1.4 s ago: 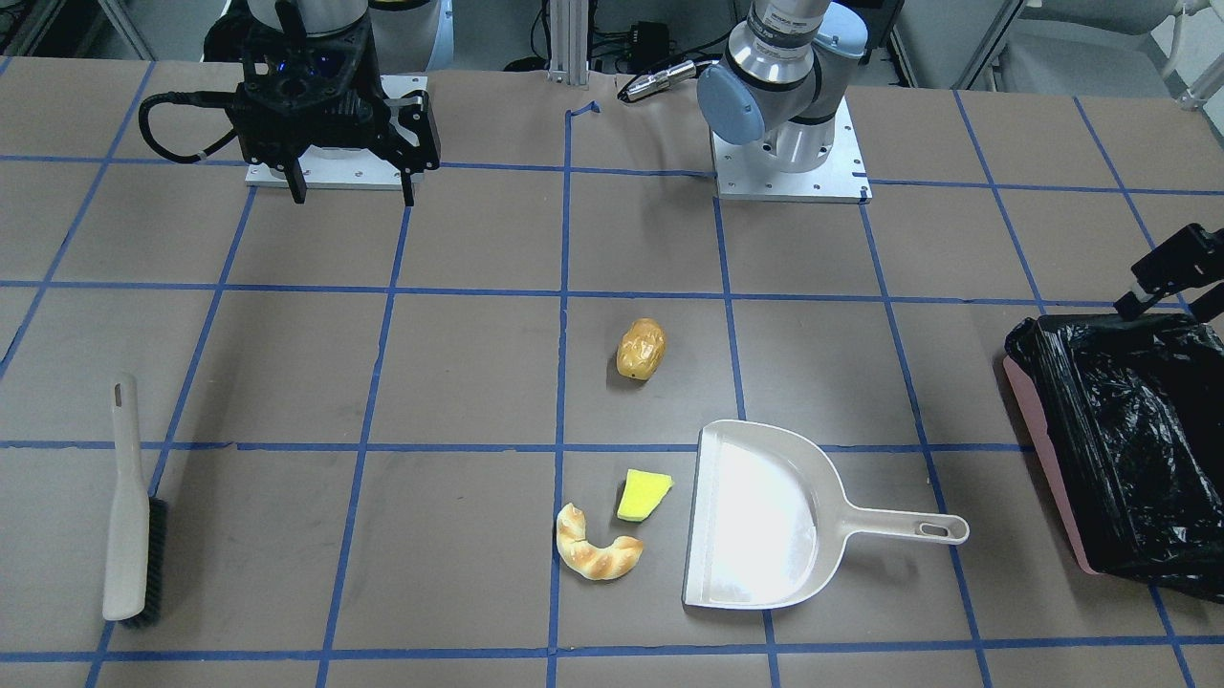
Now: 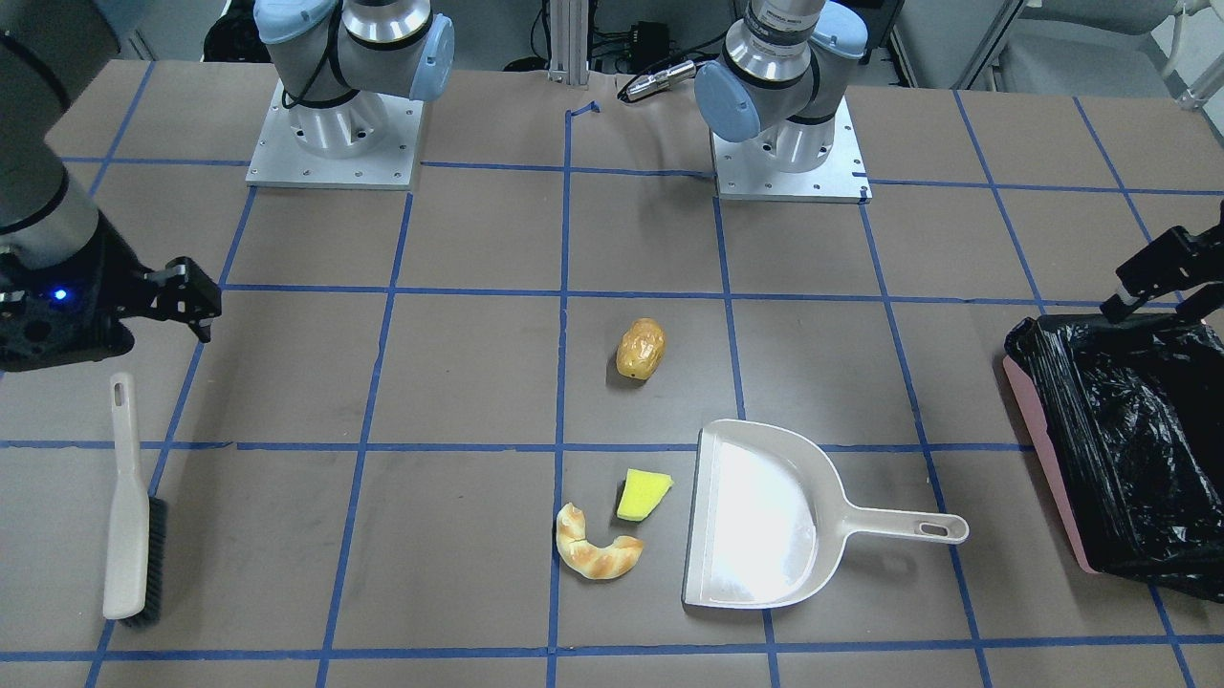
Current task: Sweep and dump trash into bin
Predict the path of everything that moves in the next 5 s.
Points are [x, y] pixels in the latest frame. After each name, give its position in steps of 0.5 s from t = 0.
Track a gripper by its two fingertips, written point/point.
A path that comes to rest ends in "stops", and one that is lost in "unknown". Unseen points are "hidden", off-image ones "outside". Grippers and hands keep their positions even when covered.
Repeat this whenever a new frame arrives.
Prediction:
white hand brush with black bristles: [132, 508] [132, 508] [132, 508] [139, 512] [151, 517] [161, 514] [171, 511] [174, 508] [160, 505] [193, 504] [322, 510]
robot's left gripper: [1177, 321]/[1107, 321] [1173, 320]/[1103, 321] [1130, 325]/[1057, 331] [1045, 328]/[968, 340] [1005, 357]/[919, 358] [1007, 467]/[920, 423] [954, 532]/[913, 458] [934, 555]/[916, 480] [922, 558]/[908, 488] [912, 535]/[906, 507] [909, 534]/[904, 507]
robot's right gripper: [207, 336]/[107, 352] [173, 403]/[87, 427] [182, 390]/[110, 413] [144, 403]/[120, 410] [133, 406]/[126, 408] [154, 407]/[147, 409] [180, 404]/[143, 413] [183, 404]/[144, 414] [171, 408]/[148, 414] [190, 387]/[165, 388] [319, 391]/[295, 392]

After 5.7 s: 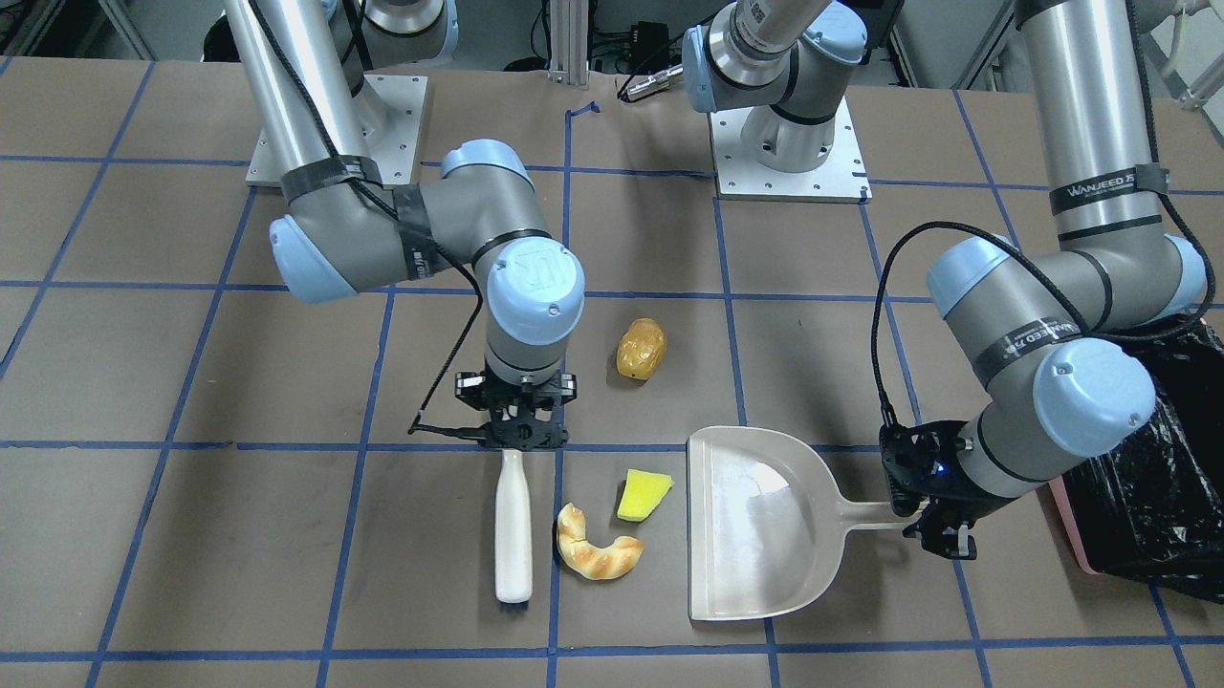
white hand brush with black bristles: [513, 518] [655, 510] [671, 472] [603, 416] [535, 359] [525, 312] [531, 290] [541, 285] [555, 286] [569, 287] [606, 310]
white dustpan: [794, 522] [791, 520] [790, 519] [791, 519] [792, 518] [792, 518] [792, 518] [786, 489] [777, 439] [767, 388] [765, 376]
golden-brown toy potato: [641, 348] [641, 348] [641, 348] [641, 348] [641, 348] [641, 348] [641, 348] [641, 348] [641, 348] [641, 348] [666, 349]
yellow-green sponge piece: [643, 495] [706, 469] [732, 457] [735, 454] [738, 452] [738, 451] [738, 451] [737, 426] [734, 383] [731, 339] [735, 327]
curved croissant: [595, 547] [717, 555] [767, 555] [769, 549] [772, 544] [773, 543] [773, 543] [768, 514] [761, 463] [753, 411] [752, 399]
robot's left gripper: [908, 532]/[902, 506] [905, 529]/[899, 503] [904, 528]/[899, 502] [906, 528]/[901, 502] [906, 528]/[901, 501] [906, 528]/[901, 501] [906, 527]/[901, 500] [909, 519]/[904, 492] [895, 457]/[892, 433] [875, 396]/[874, 374] [872, 385]/[870, 363]
robot's right gripper: [514, 412]/[493, 411] [652, 408]/[633, 410] [729, 378]/[708, 380] [641, 331]/[619, 330] [572, 254]/[551, 250] [564, 215]/[545, 209] [571, 199]/[554, 193] [579, 192]/[561, 186] [585, 185]/[568, 179] [605, 193]/[587, 187] [635, 234]/[618, 229]

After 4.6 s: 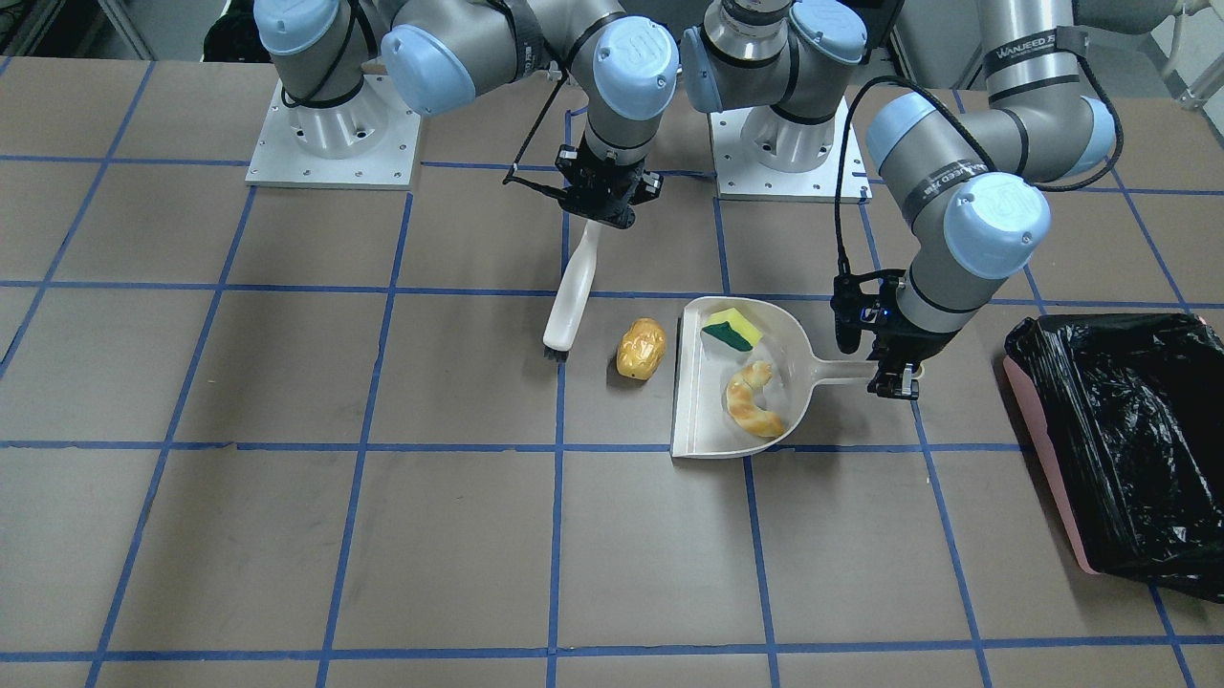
white hand brush with black bristles: [572, 287] [617, 317] [661, 347] [689, 363] [698, 363] [693, 362] [666, 365] [579, 400] [347, 469] [230, 499] [186, 503]
white dustpan: [765, 376] [765, 376] [765, 375] [765, 375] [765, 375] [765, 375] [765, 375] [765, 375] [779, 381] [838, 386] [927, 388]
golden-brown toy potato: [641, 348] [674, 349] [708, 351] [727, 351] [731, 350] [730, 350] [727, 352] [727, 352] [736, 360] [797, 362] [892, 361]
yellow-green sponge piece: [731, 329] [736, 326] [741, 324] [746, 323] [750, 323] [752, 323] [752, 323] [752, 323] [761, 330] [812, 328] [889, 322]
curved croissant: [752, 399] [752, 399] [753, 398] [756, 397] [761, 396] [763, 396] [763, 396] [763, 396] [774, 401] [838, 403] [936, 402]
robot's left gripper: [872, 390]/[871, 368] [871, 384]/[870, 362] [871, 384]/[869, 362] [871, 384]/[869, 362] [871, 384]/[869, 362] [871, 384]/[869, 362] [871, 384]/[869, 362] [871, 384]/[869, 362] [880, 387]/[878, 365] [905, 389]/[898, 367] [988, 375]/[976, 351]
robot's right gripper: [612, 203]/[594, 198] [646, 243]/[628, 239] [694, 266]/[676, 263] [697, 267]/[679, 265] [706, 267]/[687, 265] [720, 270]/[701, 268] [675, 269]/[656, 268] [589, 299]/[568, 298] [383, 353]/[359, 352] [204, 407]/[179, 408] [154, 421]/[130, 421]

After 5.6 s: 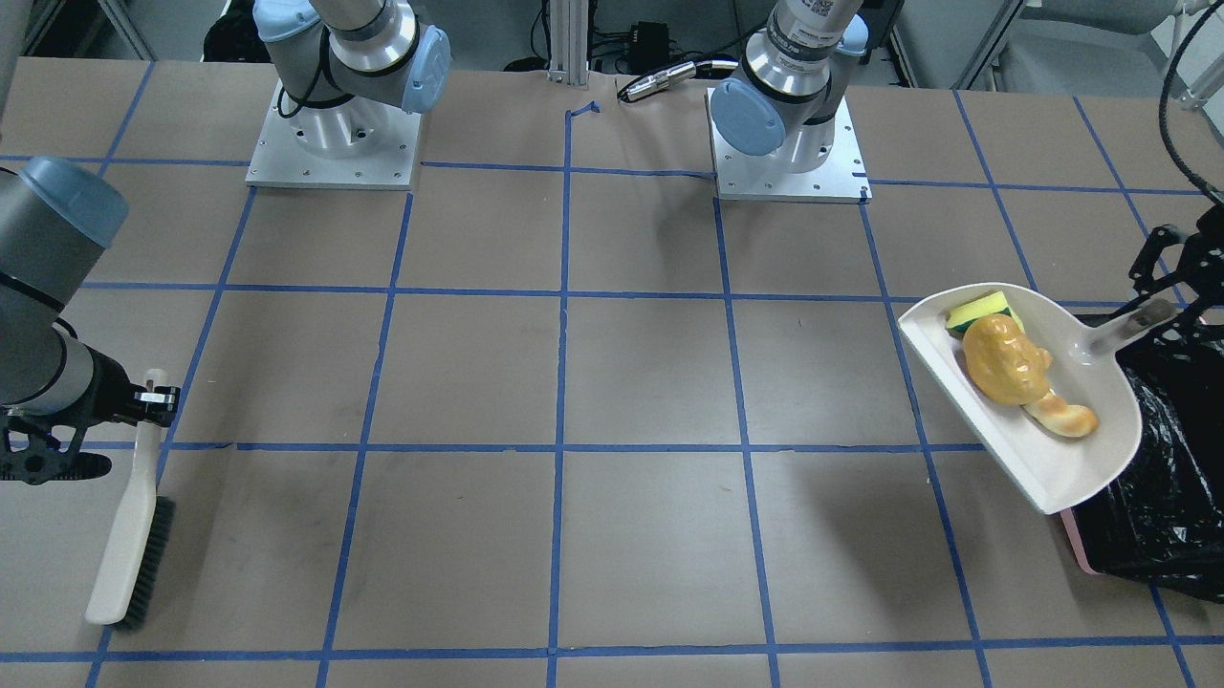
white dustpan: [1033, 392] [1108, 388] [1165, 380] [1182, 362] [1200, 343] [1211, 338] [1214, 346] [1218, 353] [1220, 357] hidden hidden
golden-brown toy potato: [1004, 359] [1085, 357] [1145, 358] [1162, 366] [1180, 374] [1173, 387] [1146, 402] [1119, 418] [1104, 426] stops
yellow-green sponge piece: [981, 313] [1057, 311] [1120, 312] [1154, 321] [1189, 330] [1192, 340] [1166, 351] [1141, 363] [1126, 369] stops
curved croissant: [1054, 401] [1136, 398] [1191, 396] hidden hidden hidden hidden hidden [1147, 459] stops
robot's left gripper: [1130, 345]/[1110, 323] [1210, 327]/[1188, 306] outside outside outside outside outside outside outside outside outside
robot's right gripper: [168, 420]/[145, 419] [176, 428]/[116, 427] [141, 417]/[50, 415] [147, 375]/[47, 374] [236, 332]/[136, 324] [284, 314]/[187, 304] [277, 262]/[174, 250] [275, 236]/[169, 225] [279, 230]/[173, 221] stops

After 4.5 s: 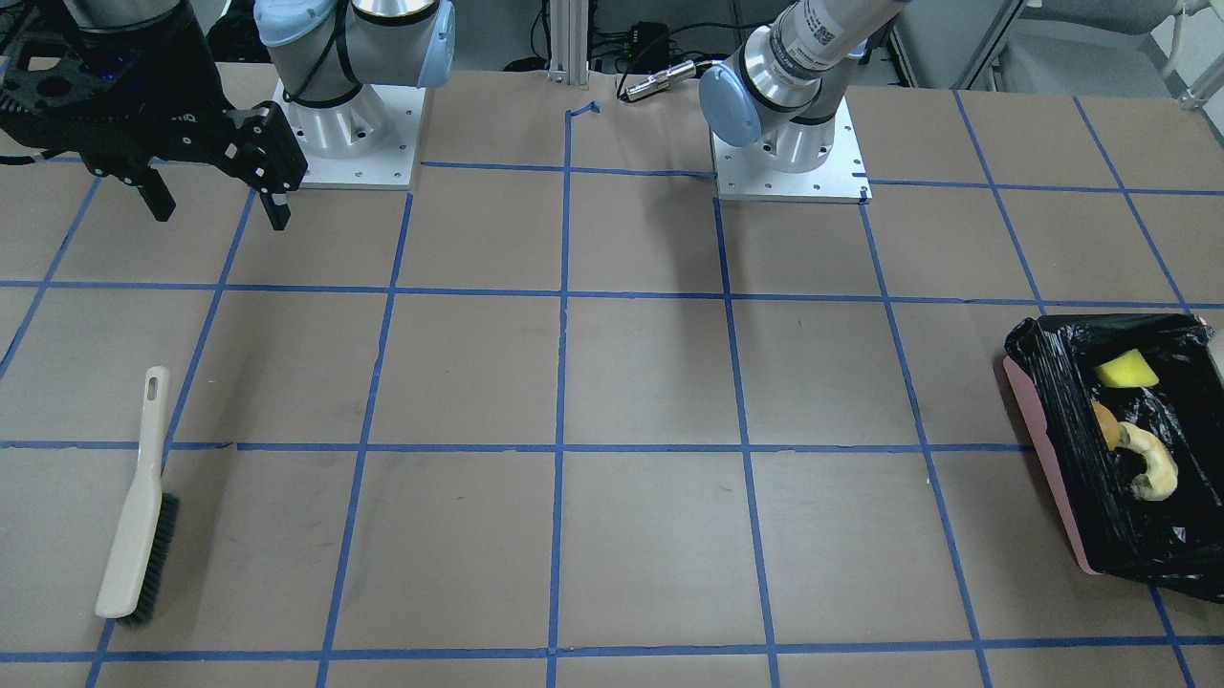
white dustpan: hidden hidden hidden [1017, 491] [941, 508] [866, 526] [824, 525] [799, 515] stops
robot's left gripper: outside outside outside [1185, 486]/[1167, 456] [1046, 511]/[1030, 481] [993, 532]/[982, 502] [931, 543]/[926, 515] [910, 533]/[907, 506] [909, 532]/[897, 470] [908, 479]/[873, 406] [858, 390]/[788, 327]

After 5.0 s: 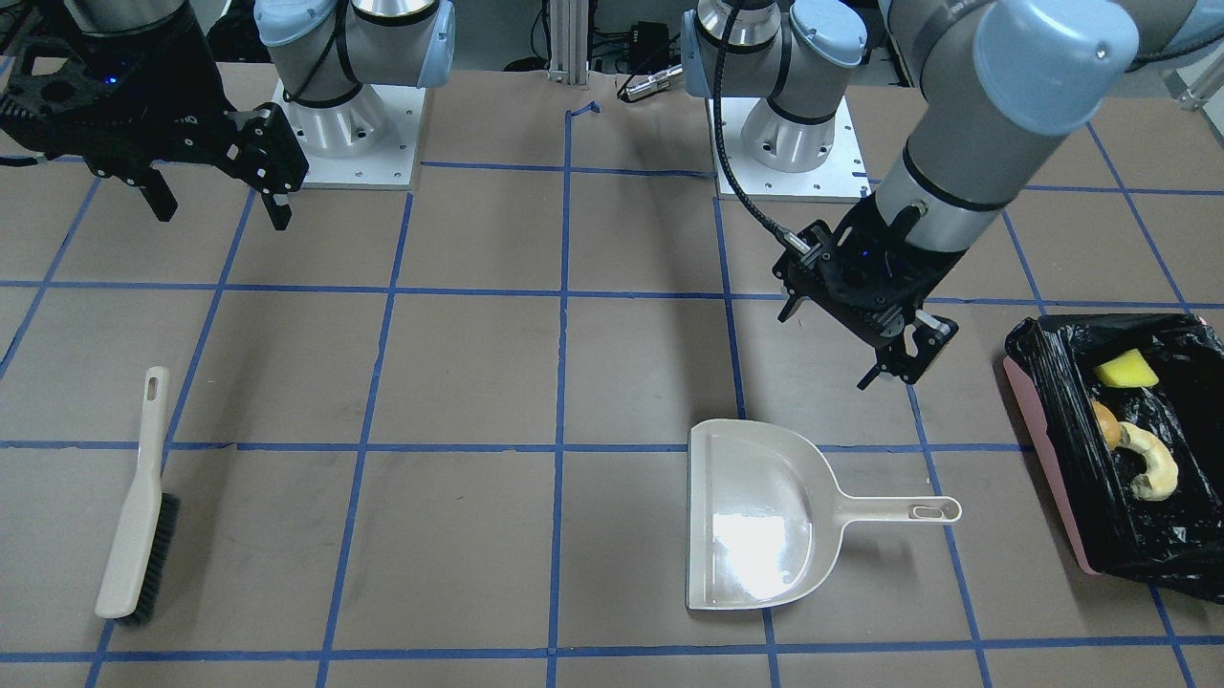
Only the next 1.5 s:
robot's left gripper: [859, 382]/[786, 321] [886, 296]/[792, 265] [886, 268]/[792, 257] [888, 268]/[795, 259]

